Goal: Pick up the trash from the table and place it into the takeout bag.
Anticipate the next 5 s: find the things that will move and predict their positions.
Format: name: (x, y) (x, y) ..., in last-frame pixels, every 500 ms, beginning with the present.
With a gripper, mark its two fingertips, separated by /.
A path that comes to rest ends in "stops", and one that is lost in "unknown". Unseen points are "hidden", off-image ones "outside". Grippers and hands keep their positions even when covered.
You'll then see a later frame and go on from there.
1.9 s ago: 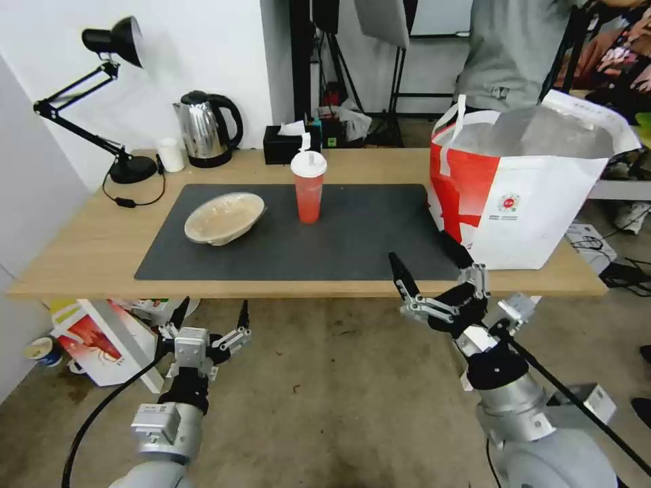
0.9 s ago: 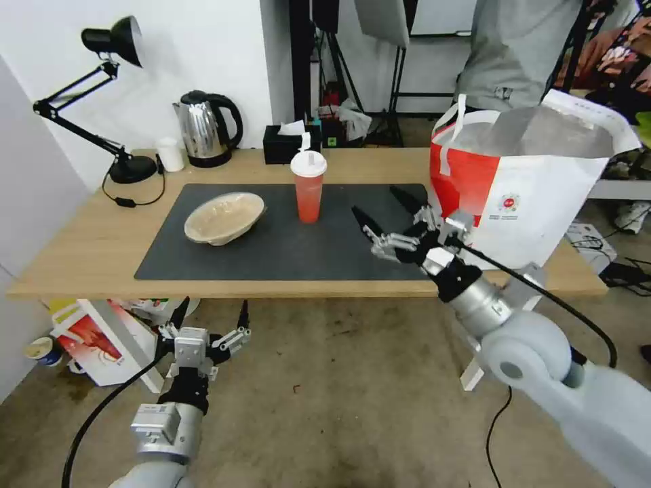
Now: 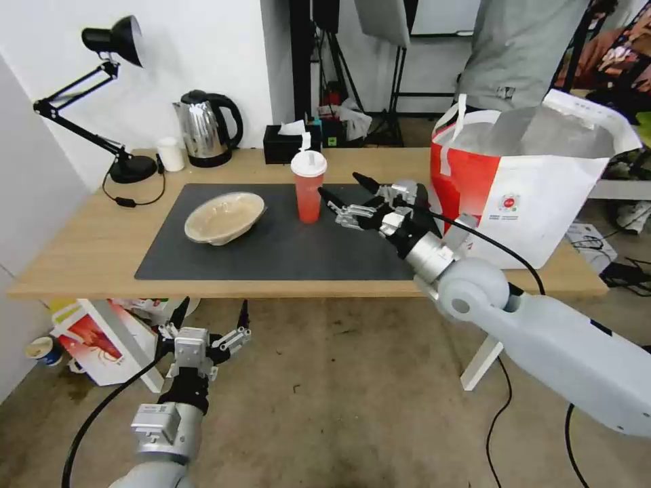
right gripper: (318, 188)/(353, 173) (306, 195)/(339, 180) (298, 199)/(332, 183) (300, 197)/(334, 183) (304, 193)/(338, 181) (303, 191)/(338, 179) (295, 189)/(330, 178) (295, 190)/(328, 179) (294, 191)/(327, 181) stops

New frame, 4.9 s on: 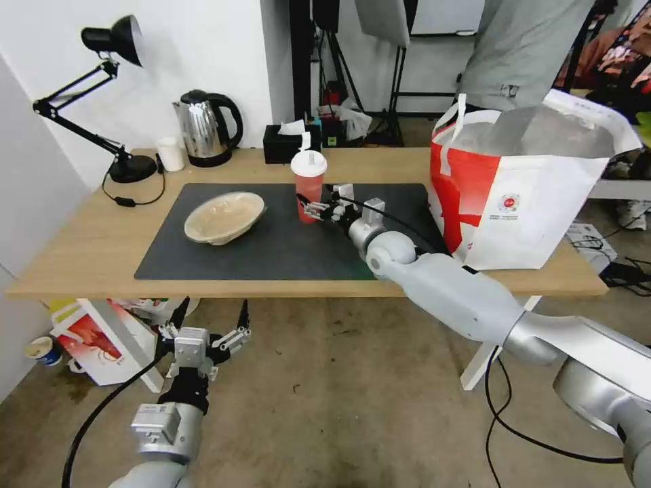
red drink cup with white lid: (309, 186) (310, 183) (310, 184) (311, 185) (315, 184) (321, 167) (336, 134) (364, 103) (418, 89) (472, 75) (521, 68)
right gripper: (296, 194)/(325, 184) (304, 190)/(322, 187) (306, 190)/(322, 189) (308, 191)/(322, 191) (311, 190)/(325, 191) (316, 174)/(332, 175) (331, 144)/(349, 144) (357, 116)/(378, 115) (409, 103)/(431, 103) (460, 90)/(485, 92) (507, 84)/(532, 88)

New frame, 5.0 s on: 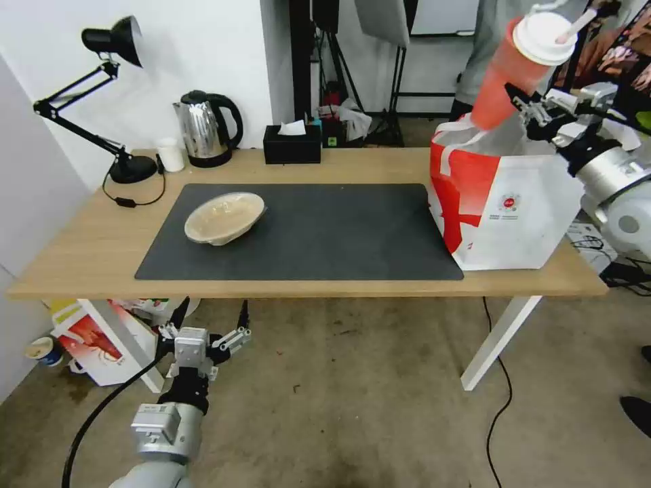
red drink cup with white lid: (521, 68) (522, 80) (519, 87) (509, 105) hidden hidden hidden hidden hidden hidden hidden
right gripper: (507, 84)/(532, 88) (510, 91)/(533, 94) (507, 99)/(529, 101) (499, 105)/(528, 103) (493, 110)/(532, 100) (485, 125)/(532, 111) (454, 144)/(504, 131) (458, 169)/(514, 161) (473, 197)/(535, 192) (478, 227)/(546, 226) (451, 266)/(519, 263)

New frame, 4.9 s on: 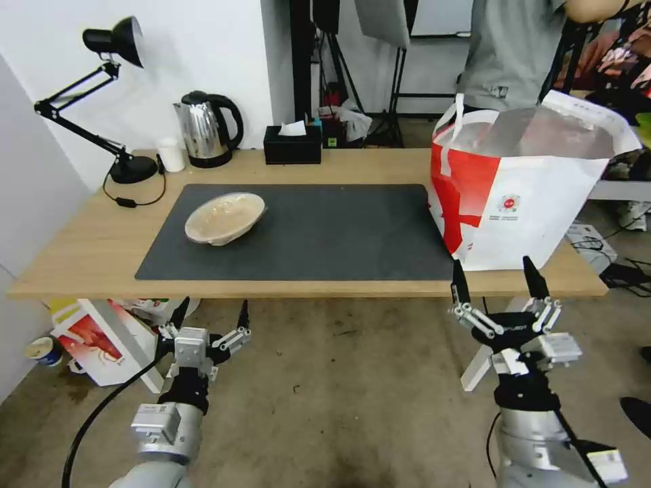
left gripper: (188, 297)/(245, 300) (188, 297)/(245, 300) (188, 297)/(245, 300) (188, 297)/(245, 300) (188, 297)/(245, 300) (188, 297)/(245, 300) (188, 297)/(245, 300) (188, 297)/(245, 300) (188, 297)/(245, 300) (175, 296)/(233, 297) (140, 302)/(200, 299)
right gripper: (457, 259)/(526, 256) (435, 284)/(501, 282) (421, 301)/(485, 298) (415, 307)/(478, 301) (412, 305)/(477, 299) (414, 303)/(479, 297) stops

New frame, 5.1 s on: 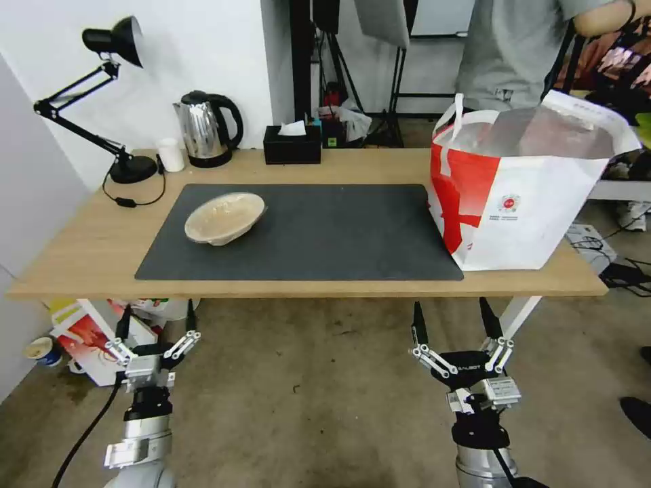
left gripper: (129, 304)/(190, 300) (109, 313)/(173, 305) (114, 274)/(180, 277) (118, 234)/(187, 249) (119, 206)/(189, 229) (114, 192)/(181, 221) (111, 179)/(170, 216) (118, 183)/(166, 223) (139, 193)/(174, 237) (148, 195)/(177, 239) (158, 197)/(181, 242)

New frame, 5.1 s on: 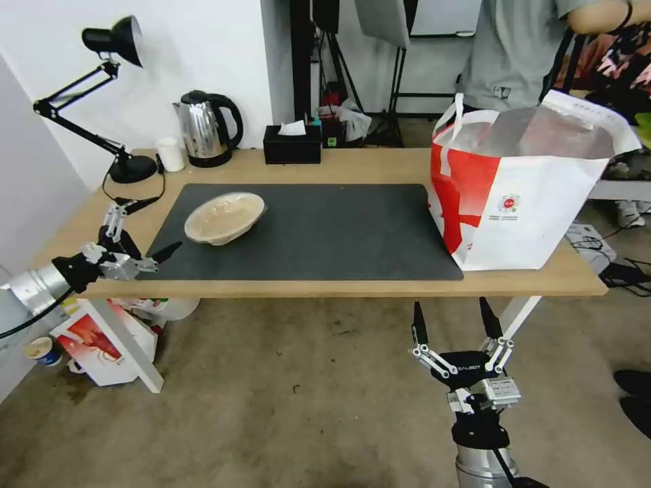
left gripper: (160, 197)/(182, 242) (165, 194)/(186, 238) (177, 192)/(195, 236) (184, 194)/(199, 238) (187, 200)/(201, 243) (192, 205)/(204, 248) (195, 205)/(208, 246) (197, 205)/(209, 245) (198, 208)/(209, 246) (204, 211)/(212, 249) (210, 218)/(214, 250)

